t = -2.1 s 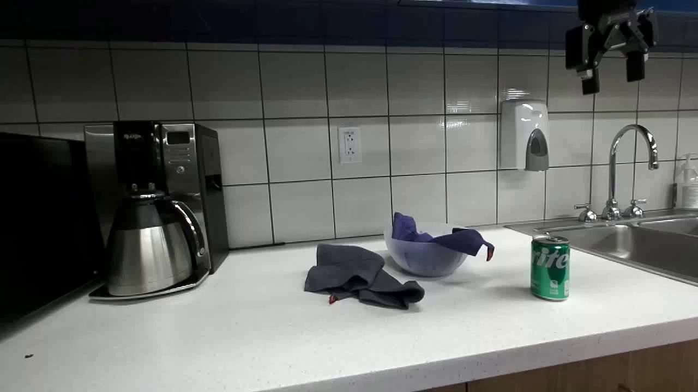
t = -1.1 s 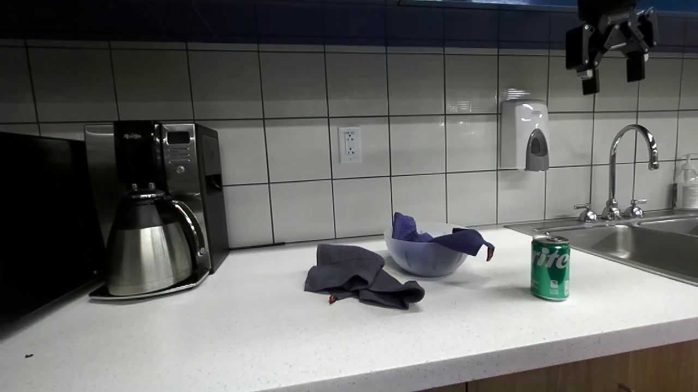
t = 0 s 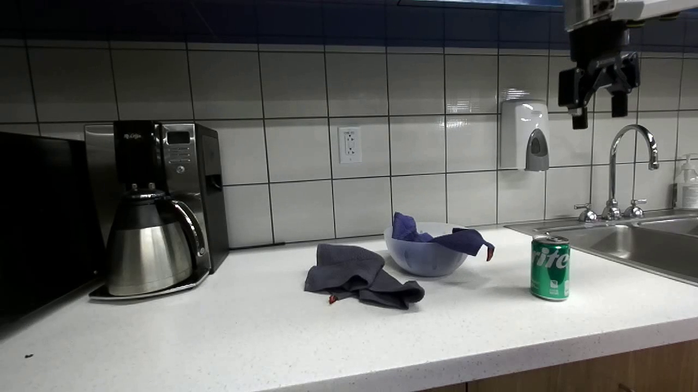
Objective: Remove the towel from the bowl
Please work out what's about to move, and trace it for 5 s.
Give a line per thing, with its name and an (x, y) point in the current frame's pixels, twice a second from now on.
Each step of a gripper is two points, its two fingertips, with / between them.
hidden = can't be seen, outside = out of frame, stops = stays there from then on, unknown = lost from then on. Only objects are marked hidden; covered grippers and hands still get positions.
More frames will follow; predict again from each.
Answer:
gripper: (617, 117)/(584, 128) (591, 144)/(561, 154) (554, 155)/(526, 163) (527, 172)/(501, 181) (491, 181)/(467, 189) (478, 198)/(454, 206) (465, 208)/(439, 217) (457, 212)/(427, 223) (457, 221)/(424, 231) (458, 223)/(425, 231) (456, 228)/(422, 234)

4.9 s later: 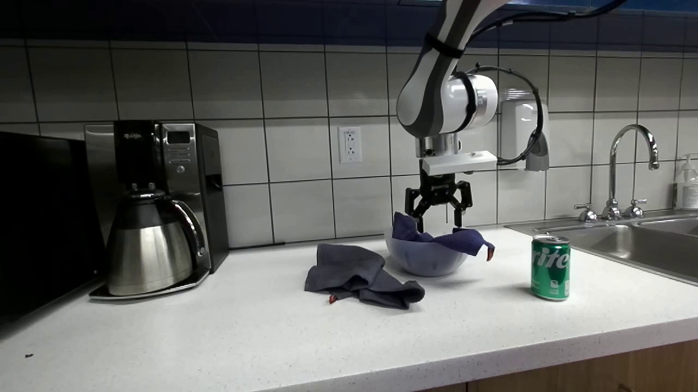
purple towel: (436, 244) (436, 244) (436, 244) (435, 244) (434, 244) (434, 243) (435, 238) (442, 224) (444, 210) (449, 192) (475, 166)
gripper: (456, 226)/(422, 233) (457, 235)/(422, 241) (457, 250)/(422, 256) (457, 253)/(423, 259) (446, 259)/(432, 261) (438, 247)/(437, 247) (436, 216)/(435, 217) (442, 189)/(441, 190) (448, 158)/(447, 159) (467, 133)/(466, 133) (494, 94)/(493, 94)

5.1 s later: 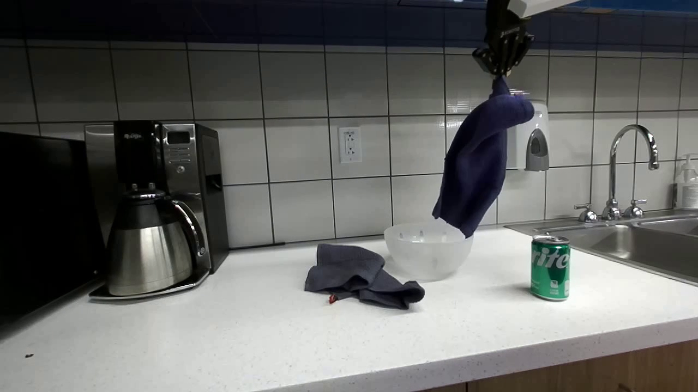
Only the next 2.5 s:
purple towel: (479, 162) (548, 163) (573, 188) (571, 211) (572, 221) (573, 230)
gripper: (498, 89)/(497, 90) (538, 79)/(537, 80) (573, 93)/(572, 94) (569, 121)/(568, 121) (566, 147)/(565, 147) (573, 160)/(568, 162)

